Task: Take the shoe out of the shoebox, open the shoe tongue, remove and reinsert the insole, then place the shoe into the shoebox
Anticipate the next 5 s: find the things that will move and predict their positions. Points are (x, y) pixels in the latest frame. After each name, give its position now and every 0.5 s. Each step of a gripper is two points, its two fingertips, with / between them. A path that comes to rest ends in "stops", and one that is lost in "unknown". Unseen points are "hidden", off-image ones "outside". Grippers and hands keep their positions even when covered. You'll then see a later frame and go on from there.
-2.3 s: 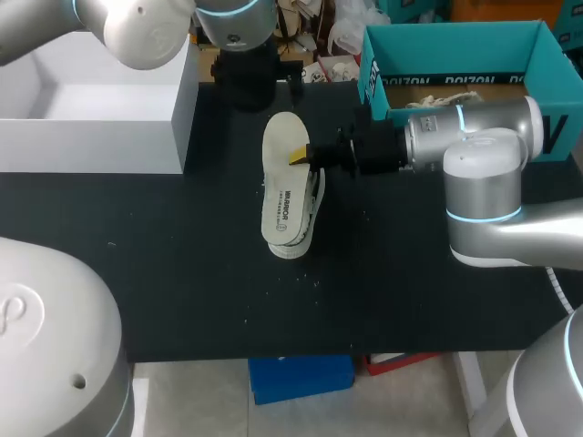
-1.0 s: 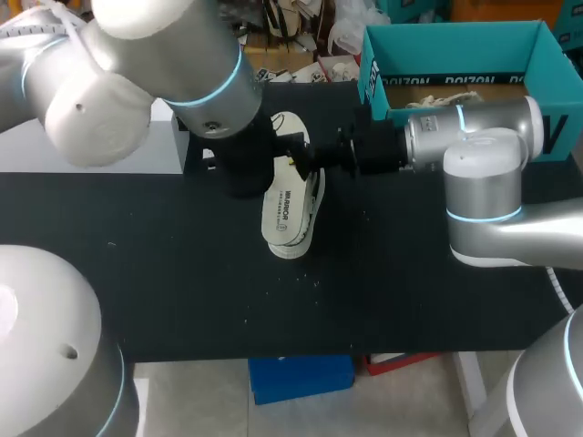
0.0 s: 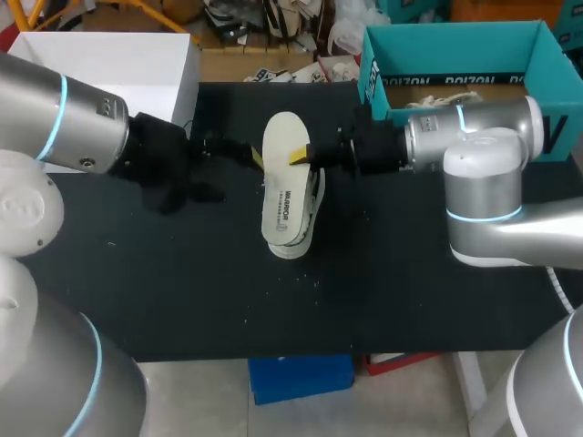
white insole: (285, 178) (285, 178) (285, 178) (285, 178) (285, 178) (285, 177) (282, 182) (261, 209) (241, 237) (230, 260) (229, 266)
robot's left gripper: (262, 168)/(230, 195) (245, 170)/(228, 201) (241, 168)/(236, 196) (254, 171)/(252, 196) (277, 165)/(276, 181) (289, 173)/(288, 179) (289, 174)/(289, 176) (270, 198)/(269, 201) (245, 233)/(244, 236) (236, 256)/(235, 259) (241, 263)/(240, 265)
robot's right gripper: (288, 161)/(288, 162) (288, 161)/(288, 162) (288, 161)/(288, 162) (288, 161)/(288, 162) (288, 161)/(288, 162) (288, 161)/(288, 162) (292, 157)/(295, 163) (315, 160)/(334, 186) (357, 172)/(383, 200) (368, 174)/(395, 202) (375, 173)/(401, 202)

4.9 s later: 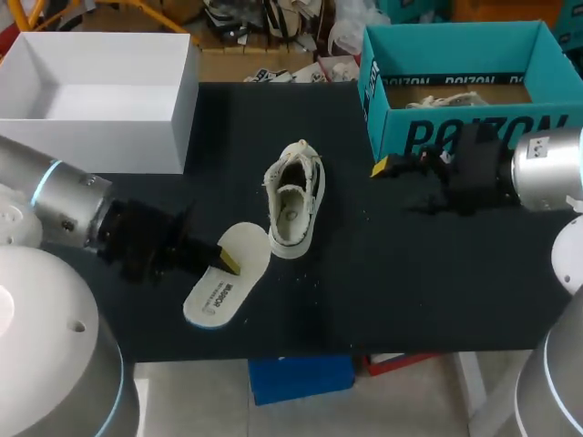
white insole: (228, 275) (229, 240) (212, 241) (189, 245) (186, 246) (182, 247) stops
robot's left gripper: (238, 271)/(236, 273) (238, 234)/(237, 237) (223, 238)/(223, 240) (198, 240)/(197, 243) (189, 243)/(188, 245) stops
robot's right gripper: (374, 173)/(401, 202) (370, 176)/(397, 205) (337, 166)/(366, 196) (328, 165)/(359, 194) (325, 169)/(357, 198) (289, 170)/(318, 209) (278, 173)/(306, 211) (271, 180)/(293, 223) (265, 177)/(287, 220) (266, 181)/(285, 224) (255, 169)/(276, 210)

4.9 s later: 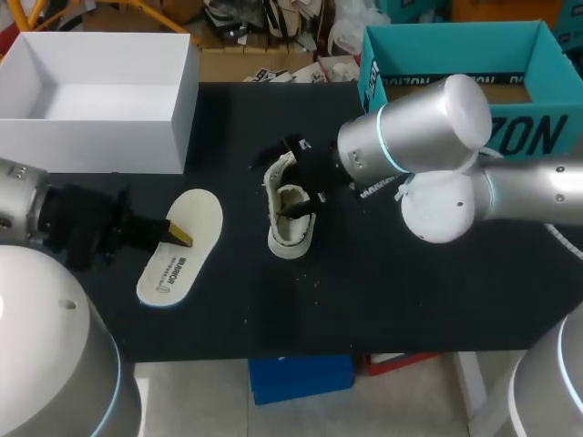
robot's right gripper: (255, 169)/(277, 210) (252, 172)/(277, 209) (263, 153)/(301, 175) (266, 159)/(311, 162) (273, 172)/(315, 158) (272, 172)/(312, 153) (279, 190)/(306, 155) (281, 204)/(301, 164) (287, 203)/(302, 166) (292, 190)/(297, 175) (298, 182)/(298, 182)

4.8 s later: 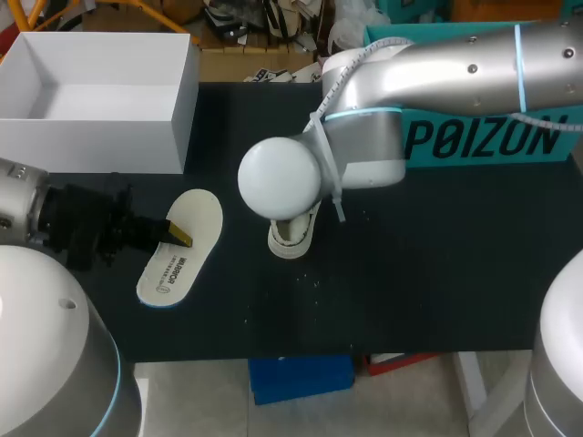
white canvas shoe: (294, 198) (294, 198) (291, 195) (289, 194) (287, 199) (283, 199) (282, 197) stops
robot's right gripper: (297, 186)/(298, 181) (294, 171)/(294, 171) (284, 155)/(284, 155) (279, 147)/(279, 146) (280, 151)/(280, 150) (280, 146)/(280, 146) (274, 140)/(274, 140) (270, 143)/(270, 143) (268, 148)/(268, 148) (268, 153)/(268, 153) (271, 151)/(277, 122)

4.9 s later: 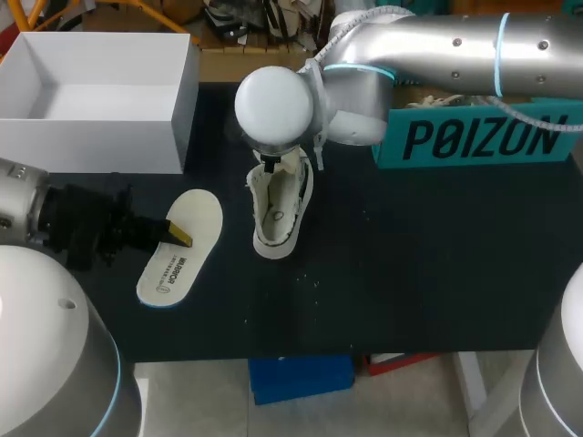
white insole: (181, 248) (181, 248) (181, 248) (181, 248) (184, 248) (190, 249) (200, 247) (216, 242) (232, 236) (250, 226) (265, 216)
robot's left gripper: (190, 243)/(189, 245) (190, 243)/(189, 245) (190, 243)/(189, 245) (190, 243)/(189, 245) (190, 243)/(189, 245) (194, 258)/(193, 260) (203, 245)/(202, 247) (219, 248)/(218, 250) (239, 237)/(237, 238) (258, 225)/(256, 226) (272, 216)/(271, 217)
robot's right gripper: (270, 152)/(274, 128) (275, 149)/(290, 108) (279, 160)/(309, 123) (304, 193)/(333, 152) (328, 211)/(355, 166) (333, 212)/(360, 167) stops

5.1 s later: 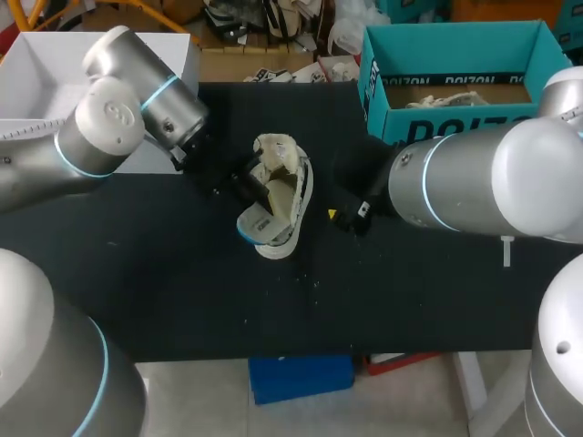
white insole: (268, 214) (270, 217) (272, 218) (274, 211) (276, 208) (278, 204) (280, 201) stops
robot's left gripper: (275, 214)/(273, 215) (285, 207)/(273, 216) (272, 216)/(249, 233) (264, 228)/(262, 230) (267, 218)/(265, 219) (268, 215)/(266, 217) (274, 210)/(272, 211) (277, 204)/(276, 206) (282, 197)/(263, 211) (264, 207)/(252, 212) (263, 219)/(262, 219)

